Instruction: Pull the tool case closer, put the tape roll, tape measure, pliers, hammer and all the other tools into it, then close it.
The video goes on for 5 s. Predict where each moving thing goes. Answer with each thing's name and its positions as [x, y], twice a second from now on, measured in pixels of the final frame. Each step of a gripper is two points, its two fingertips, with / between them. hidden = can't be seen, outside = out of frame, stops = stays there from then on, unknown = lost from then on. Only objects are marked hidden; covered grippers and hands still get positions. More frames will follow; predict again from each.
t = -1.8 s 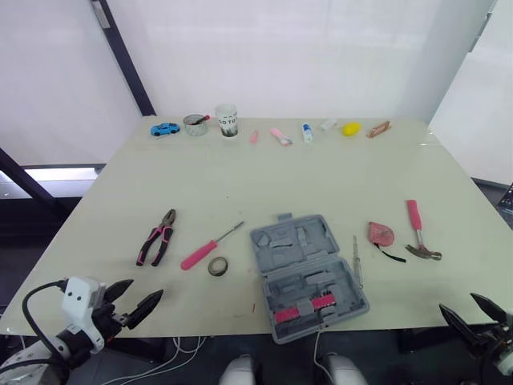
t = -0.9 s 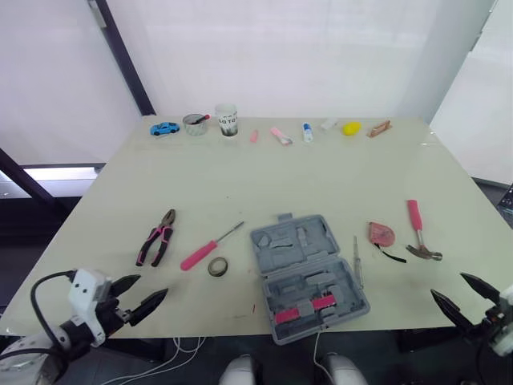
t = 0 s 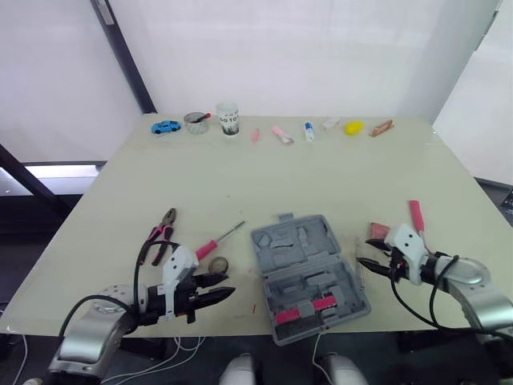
gray tool case: [305, 277] [305, 277] [304, 278] [303, 280] [301, 286] [300, 292] [299, 297] [302, 297] [304, 297] [304, 294] [302, 293]
left gripper: [228, 276]/[236, 289] [243, 282]/[247, 289] [256, 286]/[257, 289] [261, 283]/[261, 287] [260, 284]/[260, 288] [258, 285]/[259, 289] [258, 286]/[258, 290] [260, 287]/[260, 290] stops
right gripper: [356, 258]/[365, 241] [347, 257]/[351, 248] [339, 257]/[339, 254] [337, 259]/[338, 256] [337, 270]/[338, 267] [338, 281]/[339, 278] [339, 290]/[339, 287] stops

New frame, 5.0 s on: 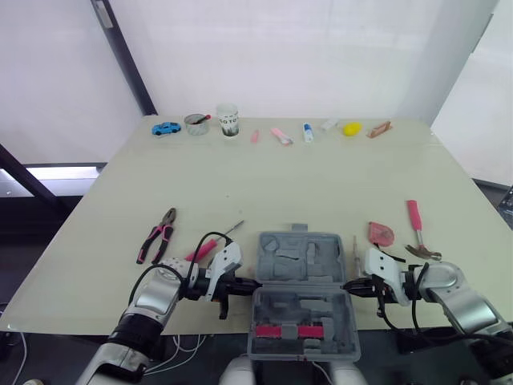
left gripper: [261, 284]/[261, 286] [261, 283]/[261, 286] [261, 282]/[261, 285] [262, 282]/[262, 285] [261, 282]/[261, 285] [261, 282]/[261, 285] [253, 282]/[253, 284] [184, 261]/[186, 264] [115, 286]/[143, 296] [141, 265]/[163, 290] [166, 261]/[186, 282]
right gripper: [341, 288]/[342, 286] [341, 284]/[342, 282] [340, 284]/[341, 281] [341, 284]/[341, 282] [341, 284]/[342, 281] [342, 283]/[343, 281] [354, 274]/[355, 272] [412, 267]/[414, 265] [439, 296]/[473, 287] [425, 291]/[450, 273] [402, 291]/[419, 265]

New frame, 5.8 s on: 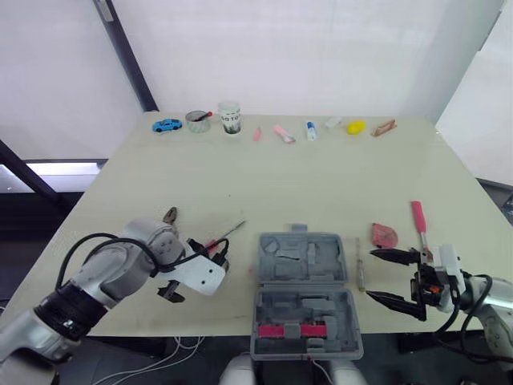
black tape roll: [218, 266] hidden hidden hidden hidden hidden hidden hidden hidden hidden [278, 225]
left gripper: [205, 253]/[224, 269] [211, 256]/[224, 268] [217, 259]/[224, 266] [221, 257]/[225, 261] [232, 224]/[236, 229] [277, 223]/[281, 228] [273, 237]/[277, 242] [258, 238]/[262, 243] [251, 228]/[255, 233] [273, 229]/[273, 234] [281, 228]/[278, 234]
right gripper: [366, 291]/[370, 252] [366, 291]/[370, 252] [366, 292]/[370, 253] [365, 291]/[369, 252] [366, 290]/[370, 251] [372, 286]/[379, 250] [374, 288]/[382, 251] [374, 288]/[382, 251] [374, 290]/[382, 252] [371, 289]/[378, 251] [370, 288]/[377, 251]

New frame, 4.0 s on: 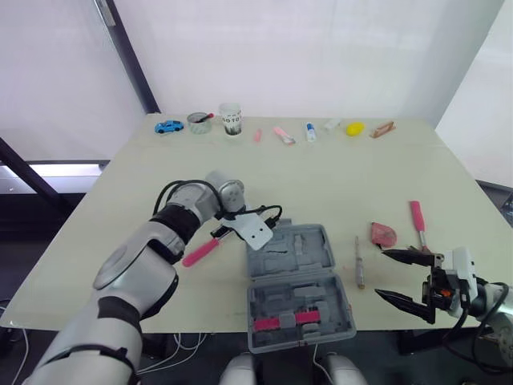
black tape roll: hidden hidden [278, 225] [267, 225] [261, 231] [255, 233] [249, 231] [253, 233] [257, 232] [258, 236] [259, 236]
left gripper: [251, 228]/[255, 233] [273, 229]/[273, 234] [281, 228]/[278, 234] [271, 230]/[268, 235] [265, 236]/[263, 240] [259, 236]/[257, 241] [252, 235]/[250, 240] [257, 237]/[253, 242] [260, 236]/[257, 241] [262, 240]/[258, 245] [262, 240]/[259, 245]
right gripper: [374, 290]/[382, 252] [371, 289]/[378, 251] [370, 288]/[377, 251] [372, 288]/[377, 250] [367, 282]/[374, 245] [357, 272]/[367, 236] [345, 271]/[355, 235] [348, 275]/[357, 237] [354, 279]/[360, 242] stops

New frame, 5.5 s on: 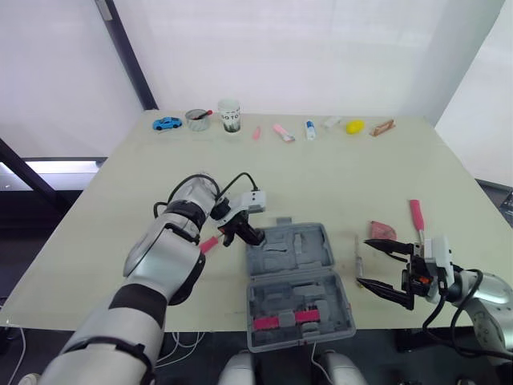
left gripper: [261, 240]/[258, 245] [263, 239]/[258, 250] [264, 239]/[257, 255] [267, 222]/[264, 244] [261, 211]/[261, 225] [261, 217]/[263, 225] [266, 230]/[266, 239] [247, 238]/[248, 246] [214, 240]/[218, 249] [164, 258]/[182, 271] [136, 271]/[164, 289]
right gripper: [357, 278]/[364, 241] [356, 279]/[364, 241] [356, 279]/[363, 241] [355, 279]/[363, 242] [352, 274]/[362, 239] [347, 270]/[359, 235] [344, 270]/[356, 235] [352, 272]/[367, 239] [368, 273]/[386, 245] [390, 281]/[416, 261] [410, 290]/[441, 279]

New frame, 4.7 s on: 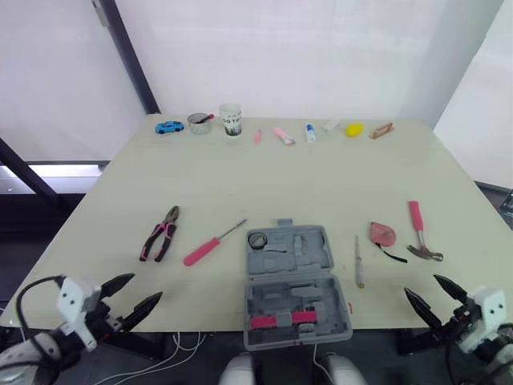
pink tape measure: [382, 234] [382, 234] [382, 234] [382, 234] [382, 234] [382, 234] [381, 237] [379, 253] [378, 281] [378, 287] [378, 290]
left gripper: [135, 274]/[163, 292] [137, 269]/[165, 287] [220, 240]/[232, 274] [260, 232]/[262, 273] [261, 232]/[263, 274] [262, 233]/[264, 275] [266, 233]/[267, 275] [269, 234]/[269, 279] [272, 238]/[269, 286] [271, 239]/[267, 287] [271, 239]/[265, 288]
right gripper: [404, 288]/[434, 274] [414, 292]/[446, 282] [383, 254]/[416, 245] [363, 249]/[397, 244] [365, 249]/[390, 244] [369, 247]/[384, 245] [376, 249]/[379, 248] [376, 271]/[379, 269] [374, 304]/[377, 301] [372, 315]/[378, 308] [378, 320]/[388, 299]

